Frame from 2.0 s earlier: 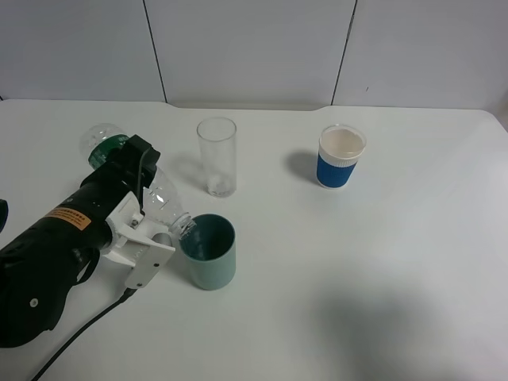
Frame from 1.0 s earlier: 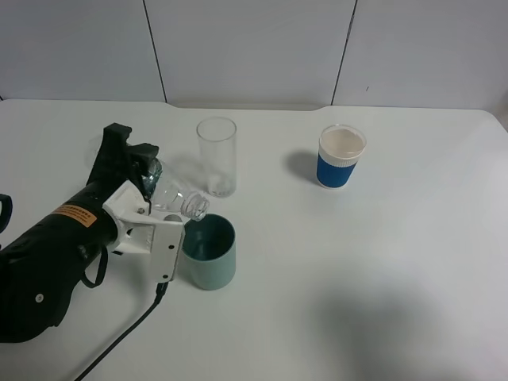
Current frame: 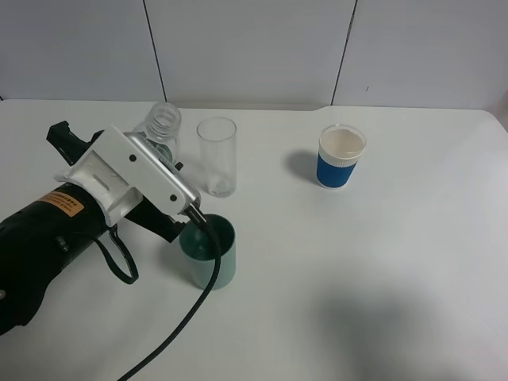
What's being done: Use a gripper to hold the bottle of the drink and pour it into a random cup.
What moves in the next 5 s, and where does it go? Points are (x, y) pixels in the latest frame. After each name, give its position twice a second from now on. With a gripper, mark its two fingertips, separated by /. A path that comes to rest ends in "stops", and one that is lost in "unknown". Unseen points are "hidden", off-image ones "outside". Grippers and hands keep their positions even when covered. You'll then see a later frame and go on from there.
clear plastic bottle with green label: (157, 162) (170, 152) (171, 137) (136, 121) (89, 120) (90, 136) (97, 146) (104, 155) (109, 163) stops
black two-finger gripper: (181, 184)/(136, 149) (203, 166)/(152, 146) (211, 148)/(165, 129) (176, 132)/(133, 117) (126, 123)/(82, 117) (123, 139)/(82, 135) (129, 150)/(88, 145) (135, 161)/(95, 156) (140, 170)/(99, 164) (141, 170)/(101, 164) (144, 173)/(99, 166)

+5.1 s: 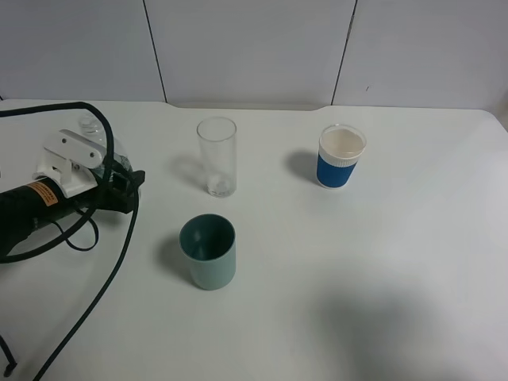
black two-finger gripper: (145, 174)/(98, 166) (145, 173)/(85, 165) (121, 171)/(60, 165) (81, 152)/(21, 149) (38, 121)/(0, 116) (9, 95)/(0, 86) outside outside outside outside outside

